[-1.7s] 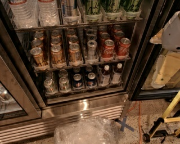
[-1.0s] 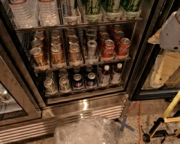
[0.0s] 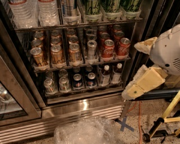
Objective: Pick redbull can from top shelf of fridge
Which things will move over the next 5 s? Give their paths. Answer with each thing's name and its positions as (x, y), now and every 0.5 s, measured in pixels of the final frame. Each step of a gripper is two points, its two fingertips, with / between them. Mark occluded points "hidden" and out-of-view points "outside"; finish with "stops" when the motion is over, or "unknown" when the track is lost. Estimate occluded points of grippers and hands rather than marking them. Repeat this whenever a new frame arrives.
robot gripper with yellow fingers: (124, 96)/(135, 46) (111, 90)/(126, 42) (99, 84)/(117, 38) (83, 77)/(108, 34) (61, 73)/(96, 33) (58, 72)/(94, 31) (37, 72)/(83, 29) (14, 74)/(70, 27) (6, 75)/(66, 27) (6, 75)/(66, 28) (16, 68)/(73, 29)

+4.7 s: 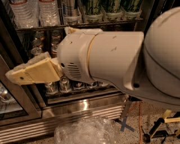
robot gripper with yellow fingers: (6, 75)/(66, 29) (21, 65)/(77, 29) (36, 54)/(89, 30) (44, 46)/(96, 29) (39, 42)/(92, 23) (33, 38)/(88, 18) (23, 34)/(79, 22) (23, 30)/(77, 24) (22, 29)/(76, 25) (34, 23)/(71, 20) (45, 17)/(67, 14)

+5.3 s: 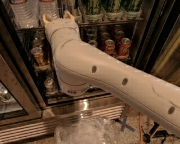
silver and blue Red Bull can: (70, 7) (70, 7) (70, 7) (69, 7) (69, 6) (69, 6) (69, 6) (69, 5) (70, 4) stops
robot gripper with yellow fingers: (44, 16)/(66, 12) (49, 16)/(70, 11) (53, 14)/(72, 9) (56, 11)/(75, 7) (60, 8)/(78, 4) (59, 9)/(78, 5) (59, 9)/(78, 6) (59, 8)/(78, 5) (60, 5)/(79, 2) (60, 1)/(80, 0) (61, 0)/(79, 0)

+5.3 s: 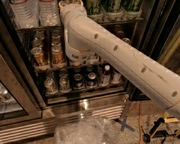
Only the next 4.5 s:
silver and blue Red Bull can: (70, 4) (71, 4) (71, 3) hidden hidden hidden (59, 4) (58, 18) (56, 17) (51, 33)
robot gripper with yellow fingers: (62, 0)/(78, 0) (63, 0)/(78, 0) (64, 0)/(79, 0) (59, 0)/(75, 0) (55, 0)/(72, 0) (49, 1)/(68, 0) (46, 6)/(67, 0) (43, 21)/(65, 15) (40, 20)/(63, 14) (35, 34)/(59, 28)

